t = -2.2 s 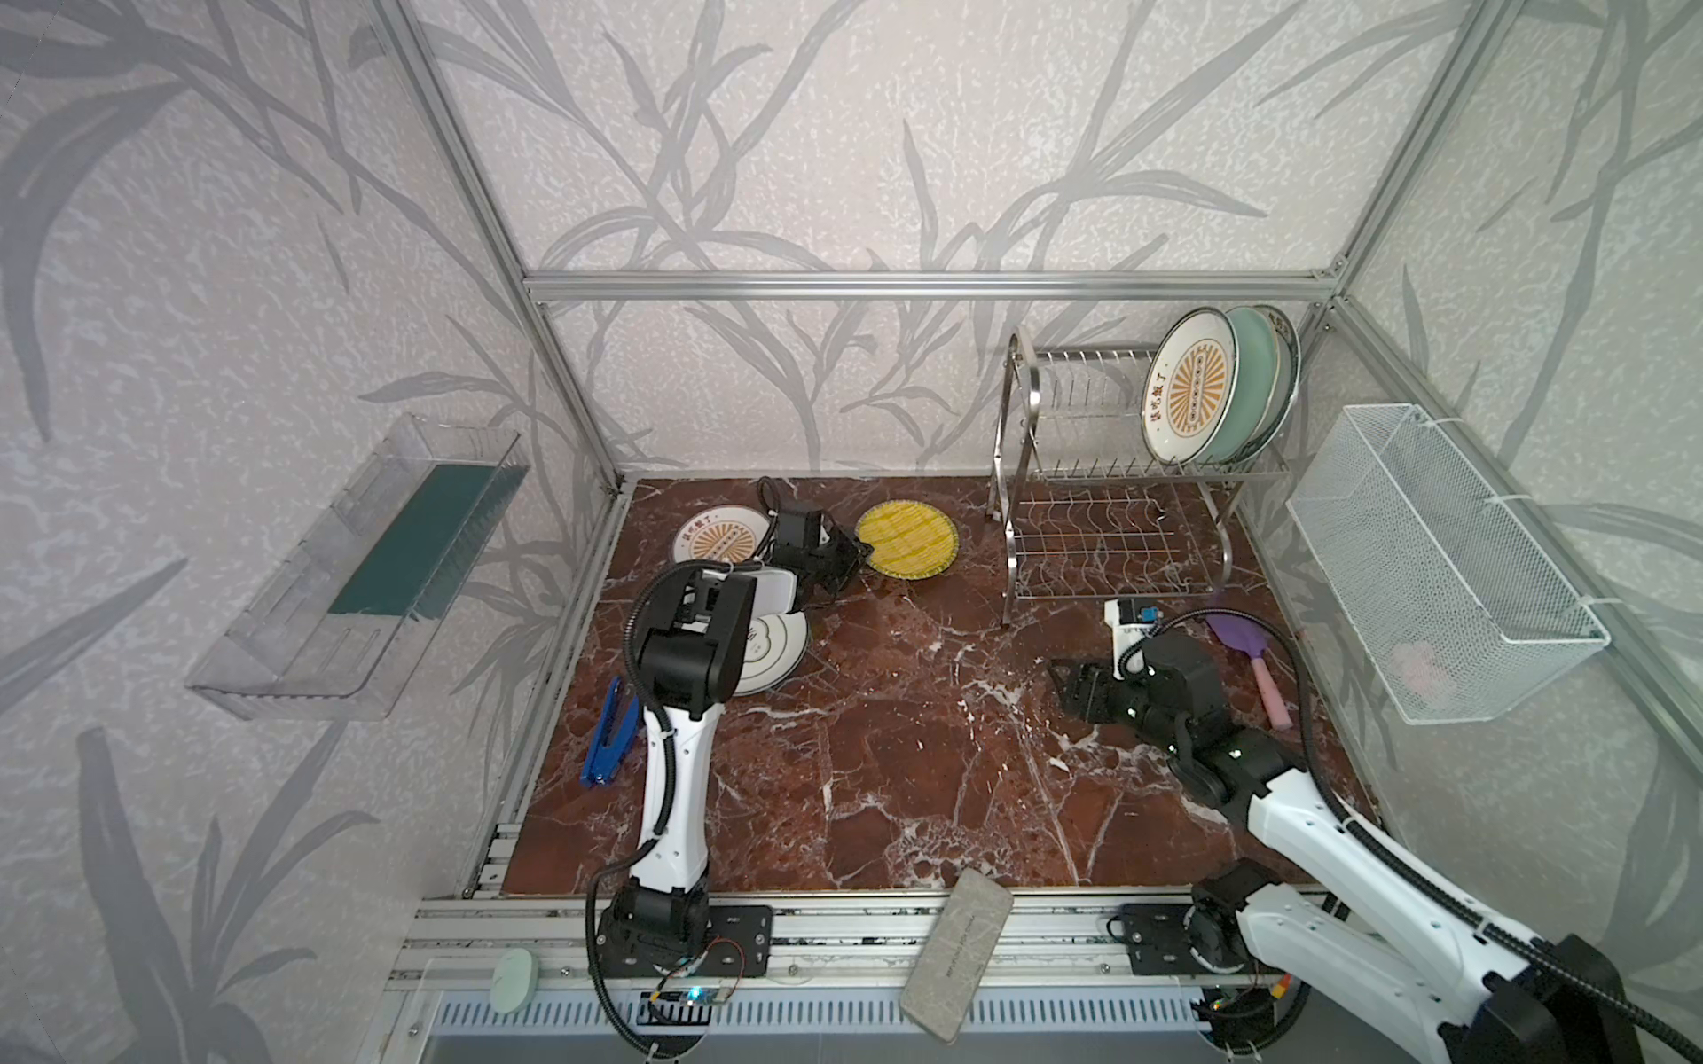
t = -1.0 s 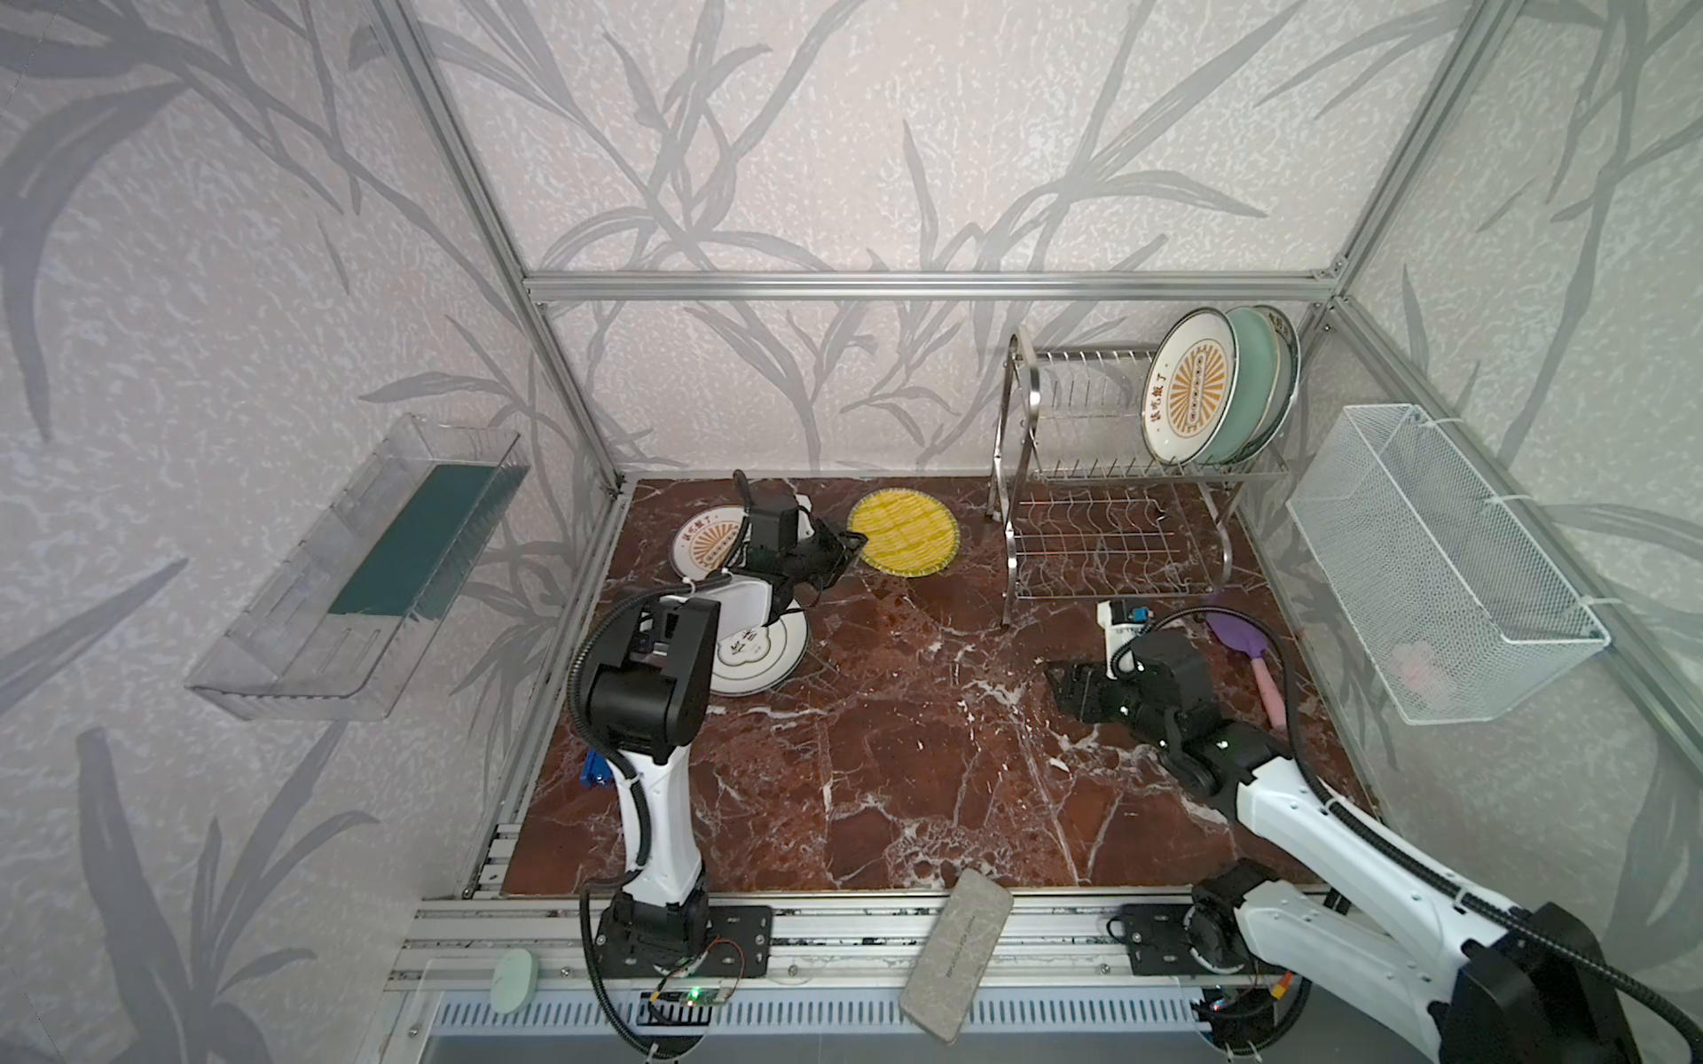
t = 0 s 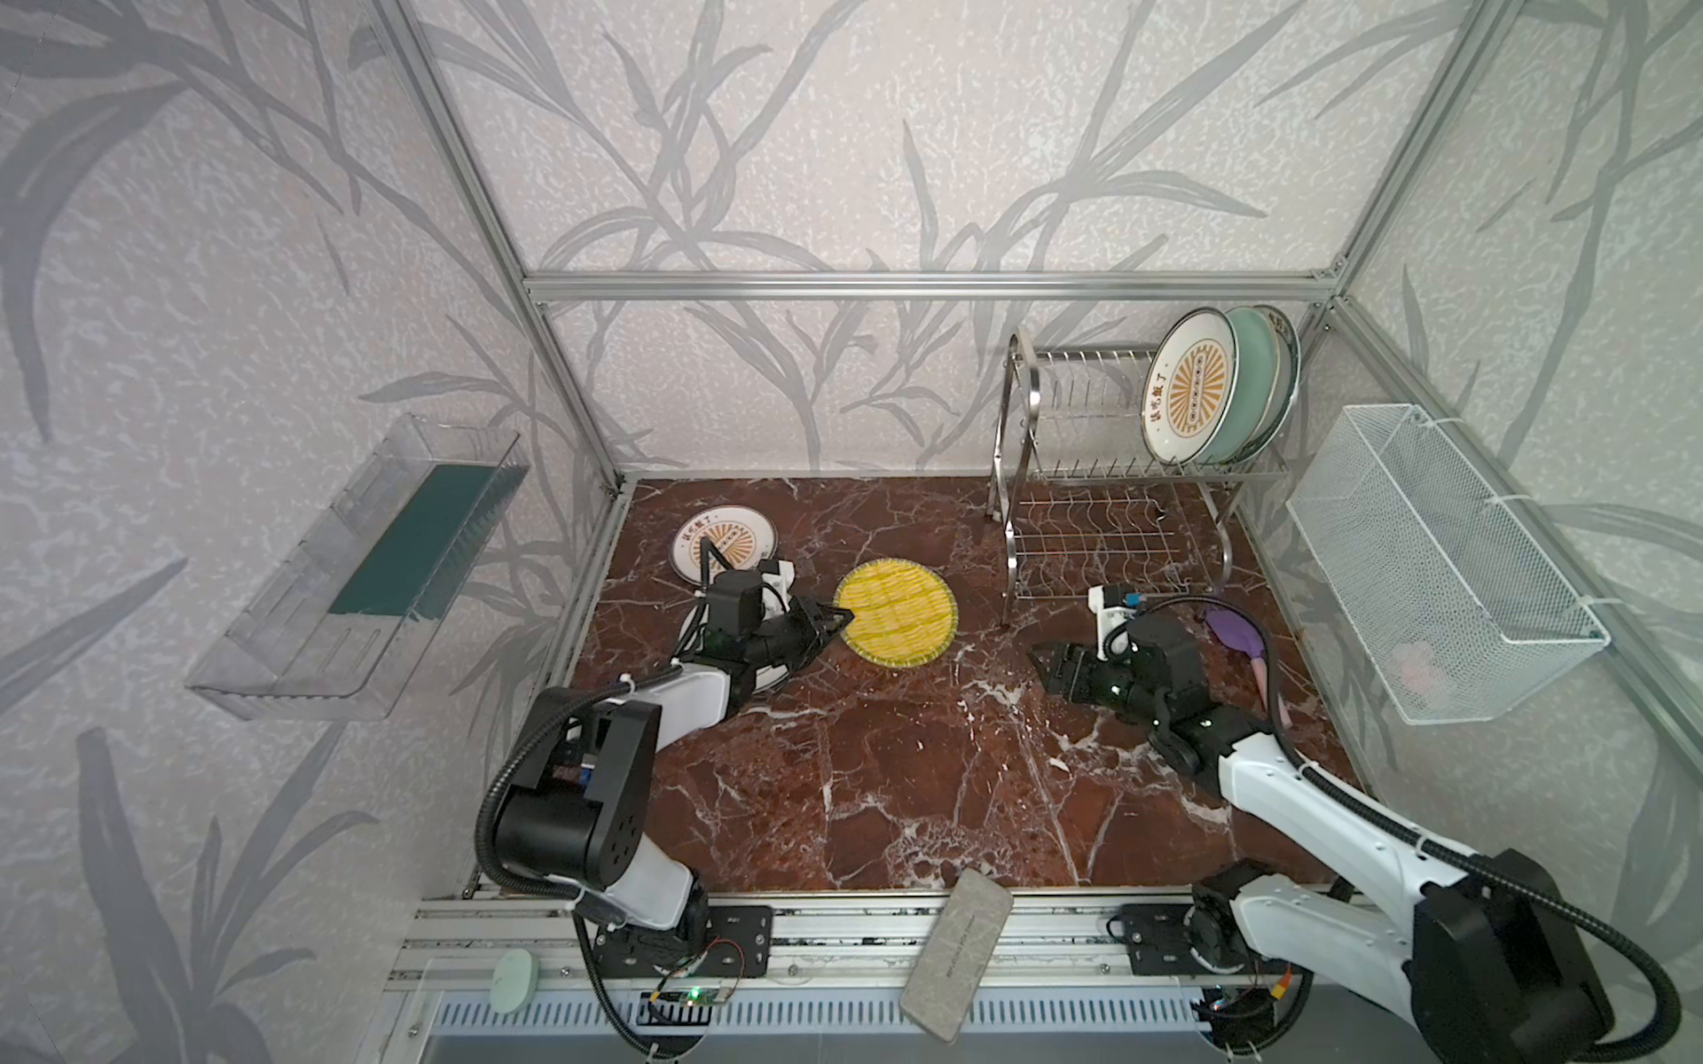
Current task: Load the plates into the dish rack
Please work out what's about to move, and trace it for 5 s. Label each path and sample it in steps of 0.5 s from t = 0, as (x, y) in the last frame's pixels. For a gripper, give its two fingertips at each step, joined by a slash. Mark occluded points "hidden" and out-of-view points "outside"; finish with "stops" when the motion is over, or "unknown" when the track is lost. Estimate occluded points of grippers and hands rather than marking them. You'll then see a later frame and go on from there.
yellow woven plate: (894, 612) (921, 655) (961, 662) (966, 654) (964, 654) (963, 654) (961, 653) (976, 657) (1023, 625) (1065, 577) (1090, 554)
robot's left gripper: (851, 615)/(851, 615) (875, 653)/(875, 653) (912, 654)/(912, 654) (918, 650)/(918, 650) (918, 650)/(918, 650) (916, 652)/(916, 652) (912, 655)/(915, 653) (904, 667)/(916, 658) (877, 652)/(899, 648) (852, 613)/(881, 614) (830, 610)/(861, 616)
robot's right gripper: (1029, 649)/(1065, 654) (1010, 642)/(1042, 648) (1001, 642)/(1030, 648) (1006, 642)/(1018, 645) (1001, 644)/(1010, 646) (998, 642)/(1002, 643) (997, 638)/(1000, 639) (1003, 646)/(1006, 646) (1059, 618)/(1063, 618) (1105, 566)/(1109, 566) (1129, 549)/(1133, 548)

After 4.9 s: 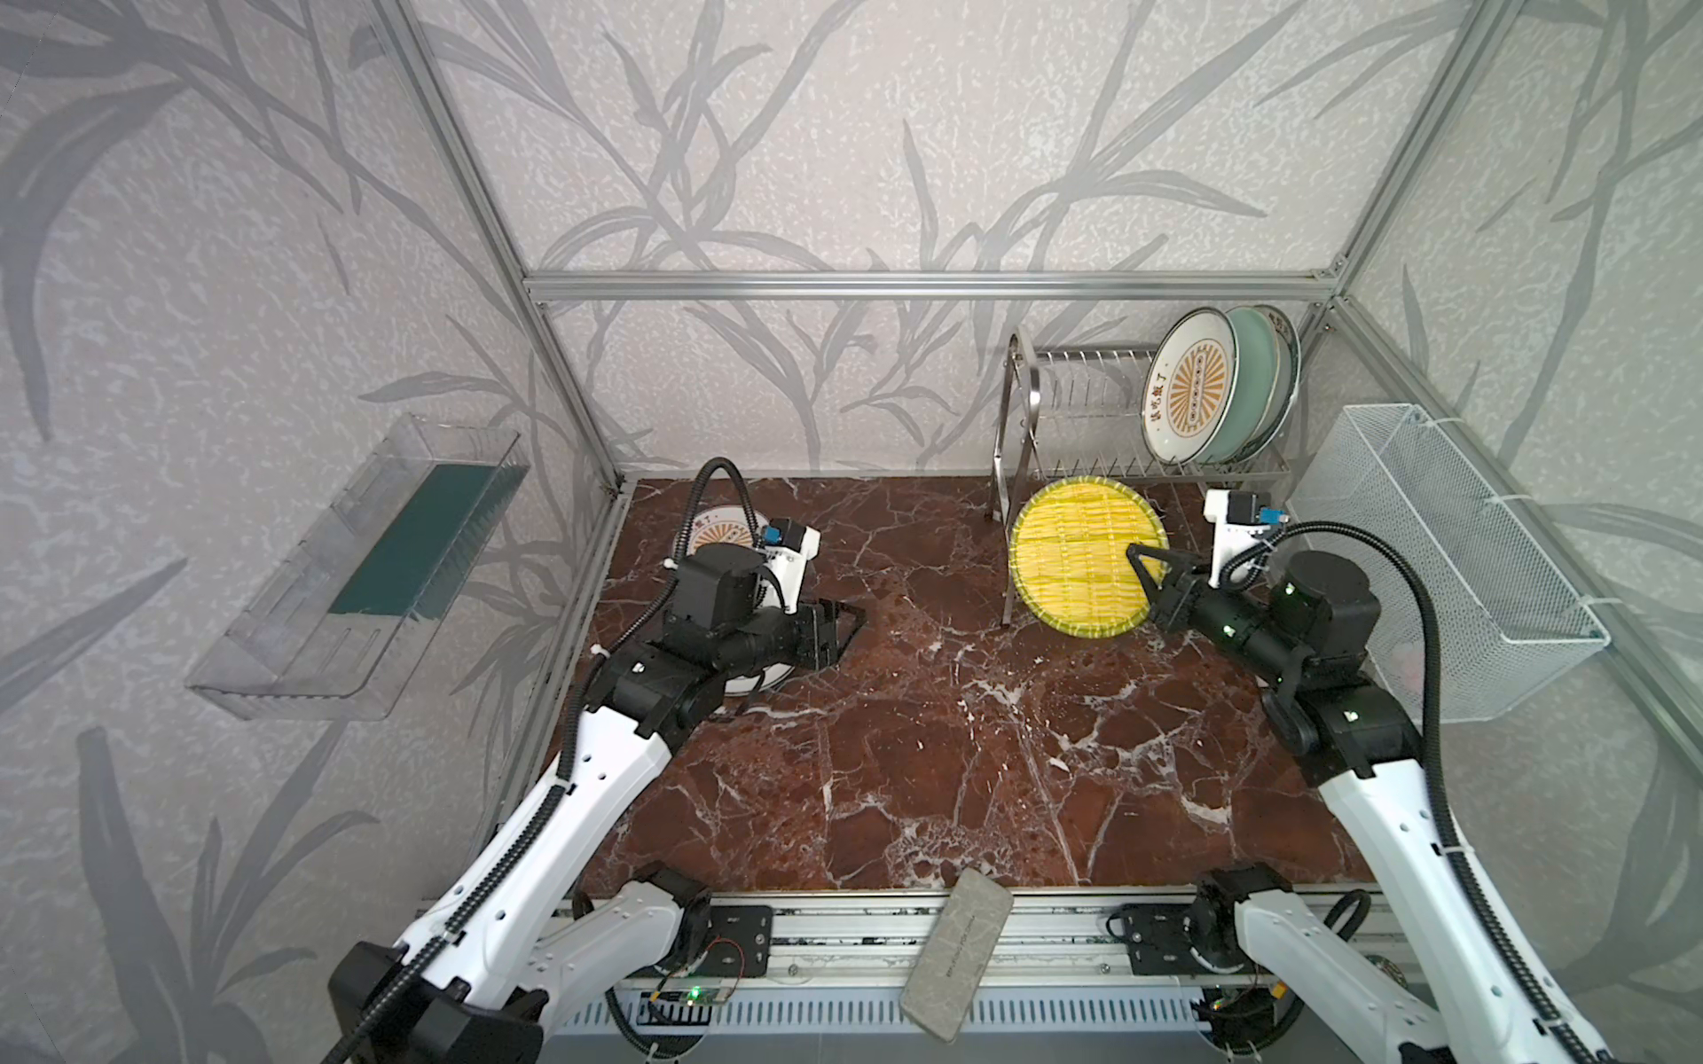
yellow woven plate: (1088, 556) (1098, 544) (1118, 519) (1150, 473) (1168, 436) (1181, 375) (1174, 343) (1151, 358) (1142, 369) (1143, 381) (1145, 391)
robot's left gripper: (834, 610)/(865, 616) (805, 626)/(840, 642) (812, 627)/(845, 640) (807, 622)/(840, 636) (799, 621)/(834, 633) (799, 621)/(834, 634) (803, 626)/(837, 639) (812, 626)/(845, 639) stops
robot's right gripper: (1129, 549)/(1133, 548) (1129, 547)/(1134, 547) (1159, 512)/(1164, 512) (1191, 471)/(1197, 471) (1209, 433)/(1215, 434) (1223, 371)/(1230, 371) (1213, 332)/(1220, 333) (1180, 345)/(1187, 345) (1170, 355)/(1177, 355) (1171, 360)/(1178, 360) (1167, 378)/(1174, 378)

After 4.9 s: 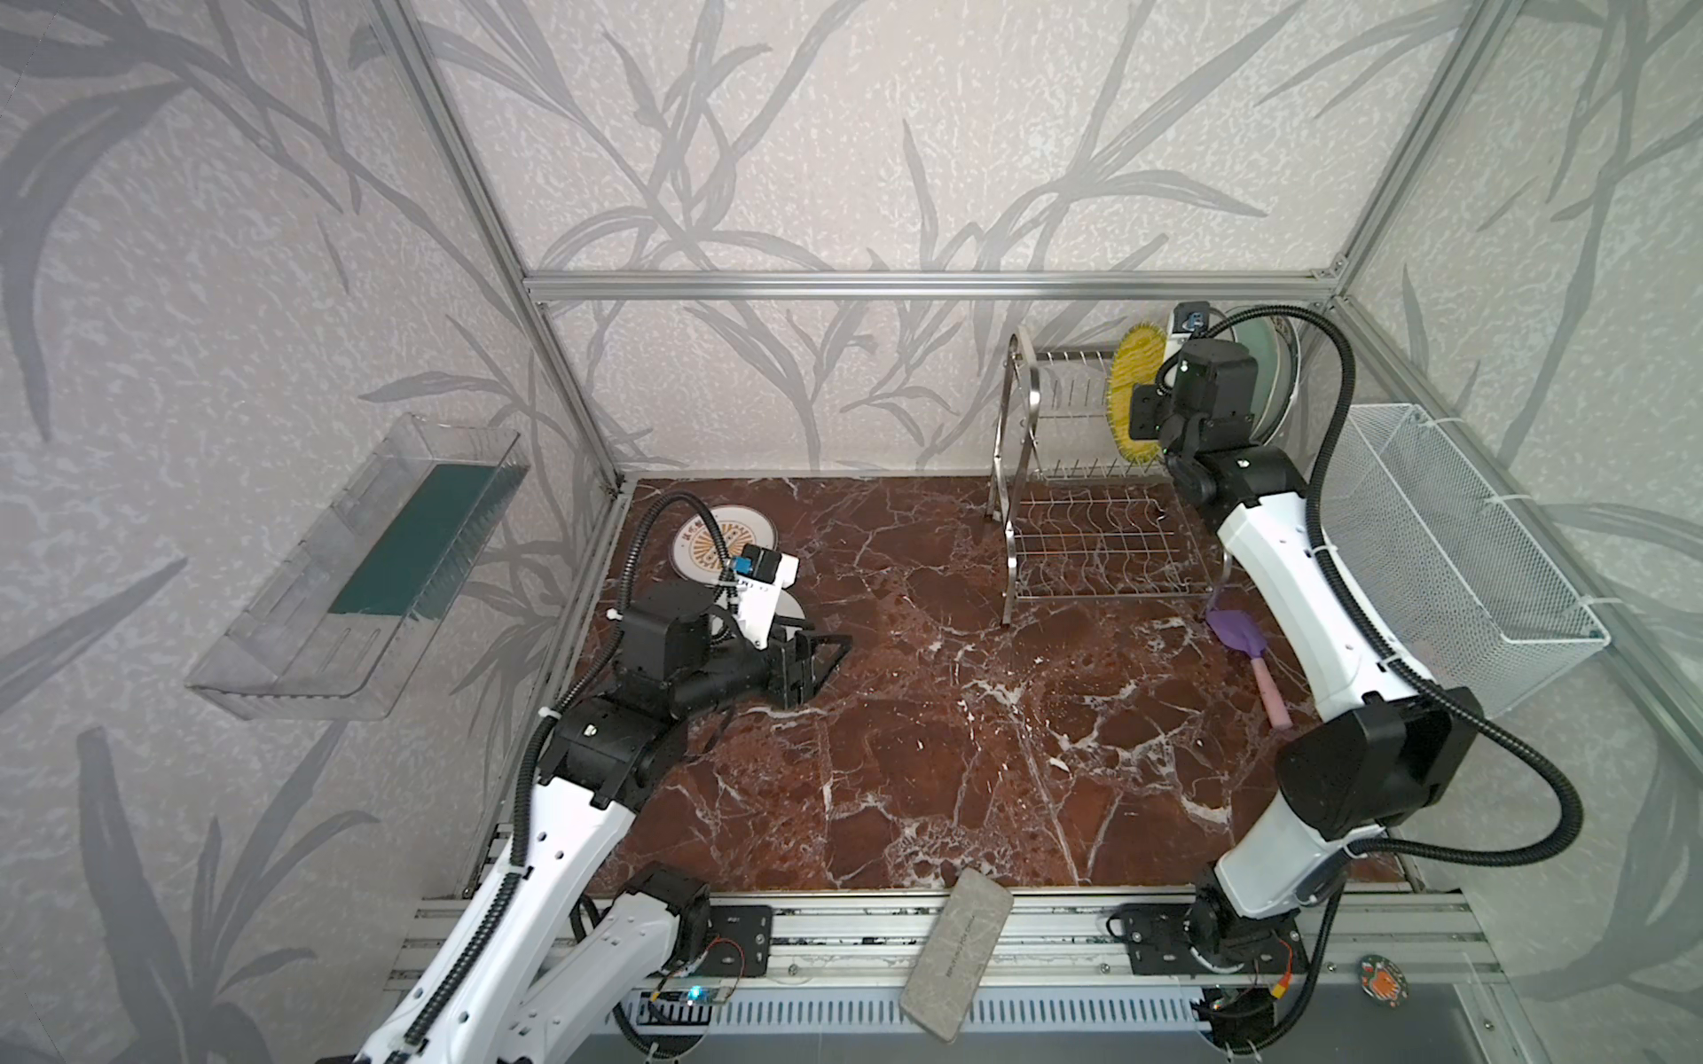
robot's left gripper: (818, 627)/(849, 640) (818, 627)/(849, 640) (815, 625)/(847, 638) (812, 624)/(844, 636) (801, 633)/(836, 640) (790, 636)/(825, 639) (770, 630)/(808, 629) (766, 625)/(802, 618) (719, 664)/(753, 644) (699, 685)/(725, 659) (705, 695)/(726, 668)
robot's right gripper: (1167, 378)/(1173, 378) (1168, 382)/(1175, 382) (1162, 384)/(1178, 384) (1154, 385)/(1185, 384) (1149, 373)/(1208, 372) (1134, 386)/(1197, 384) (1024, 503)/(1076, 489) (981, 585)/(1026, 570) (968, 627)/(1010, 616) (970, 640)/(1011, 630) (971, 641)/(1011, 631)

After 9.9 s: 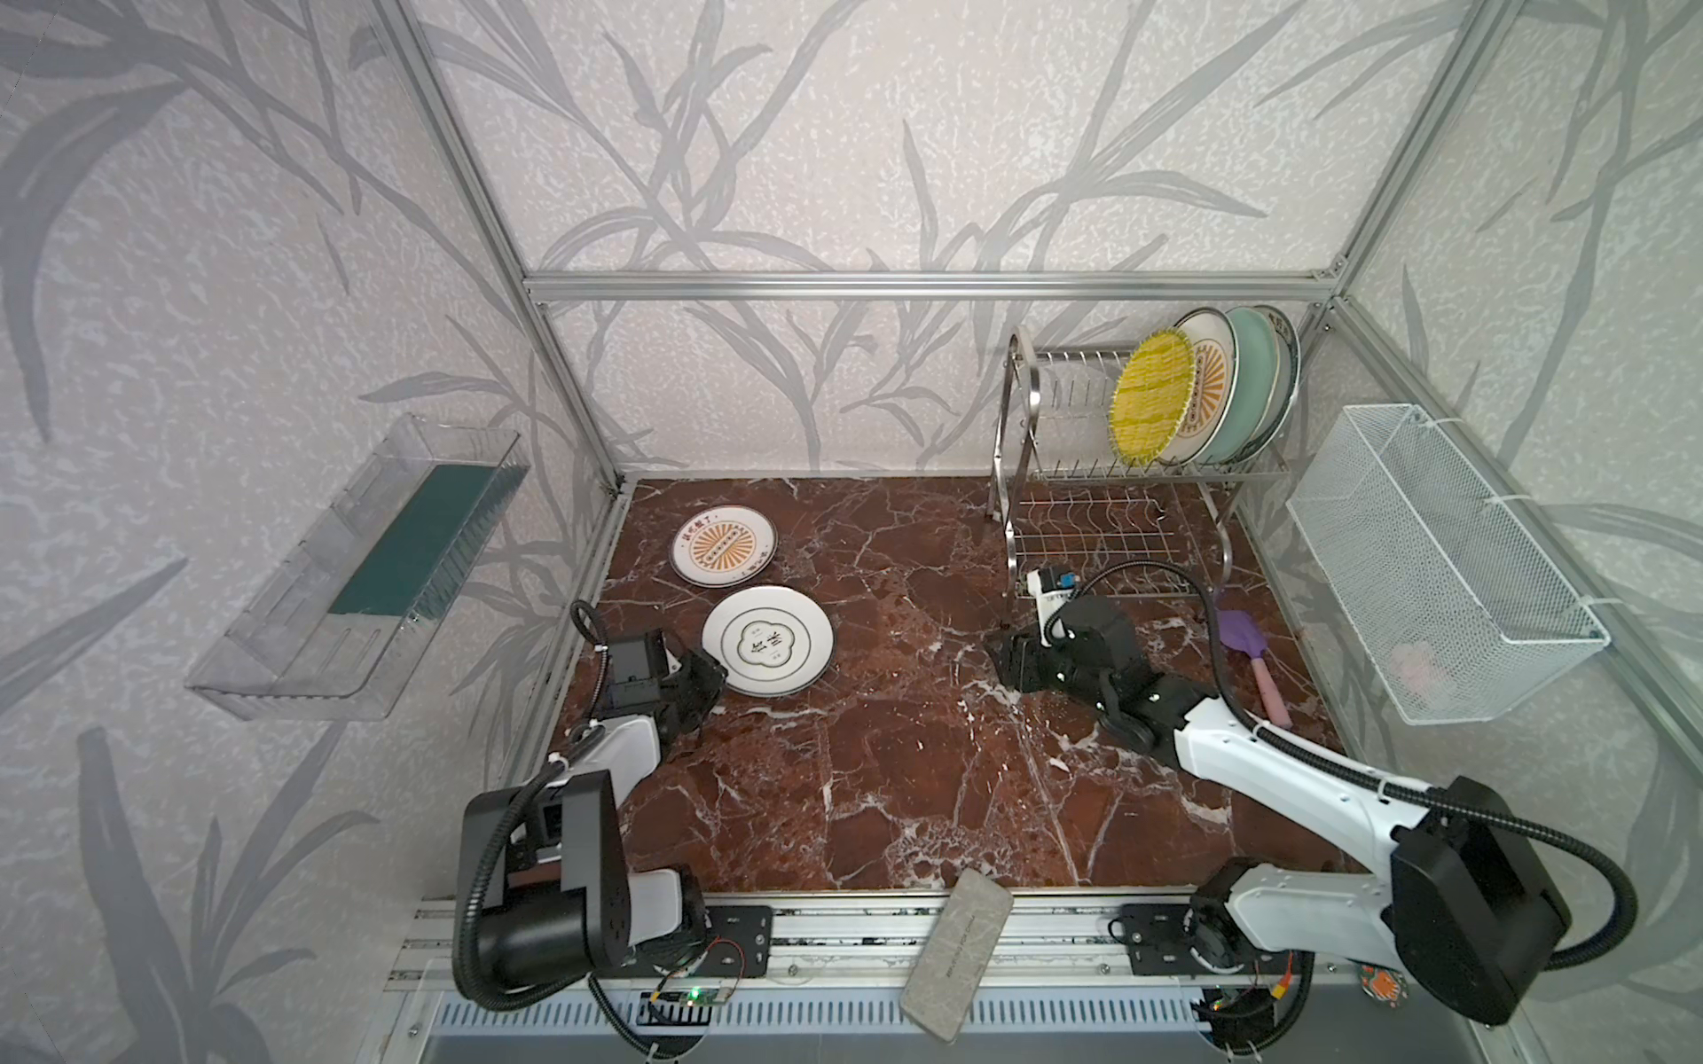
white plate with dark lettering: (766, 641) (772, 647) (792, 647) (827, 639) (863, 642) (900, 644) (929, 646) stops
robot's left gripper: (724, 670)/(724, 670) (727, 674)/(727, 674) (744, 671)/(744, 671) (779, 654)/(779, 654) (818, 645)/(818, 645) (851, 646)/(851, 646) (868, 647)/(868, 647) stops
robot's right gripper: (987, 639)/(1025, 634) (988, 641)/(1026, 637) (990, 639)/(1027, 636) (986, 637)/(1020, 636) (968, 641)/(1001, 643) (961, 639)/(992, 643) (962, 639)/(987, 643) (967, 640)/(976, 641) stops

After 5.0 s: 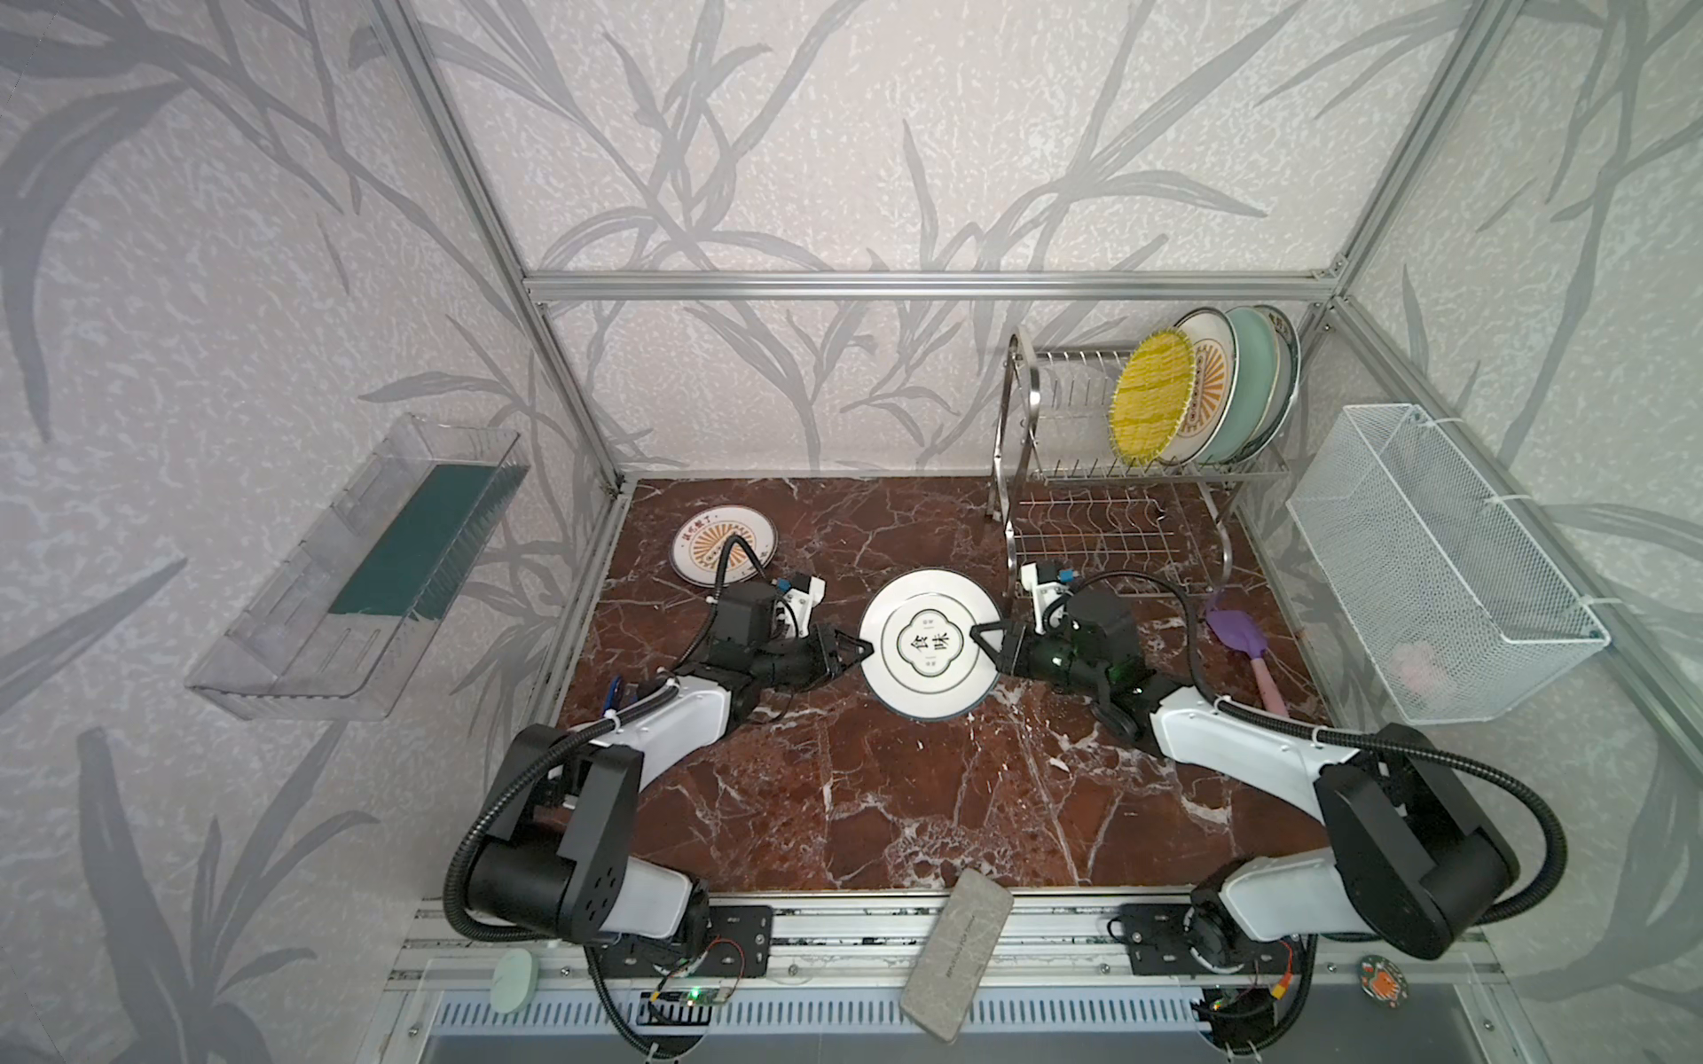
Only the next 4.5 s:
white plate with dark lettering: (931, 644) (935, 658) (941, 660) (953, 651) (979, 597) (1010, 538) (1054, 461) (1082, 392) (1103, 345) (1127, 334)
robot's left gripper: (867, 651)/(872, 649) (860, 645)/(875, 637) (831, 631)/(852, 623) (788, 616)/(815, 610) stops
robot's right gripper: (971, 632)/(974, 633) (975, 645)/(979, 646) (980, 646)/(984, 646) (986, 646)/(990, 646) (1011, 581)/(1015, 580) (1057, 525)/(1061, 524) (1112, 450)/(1118, 449) (1135, 372)/(1142, 371) (1157, 330)/(1164, 330) (1177, 325)/(1185, 325)

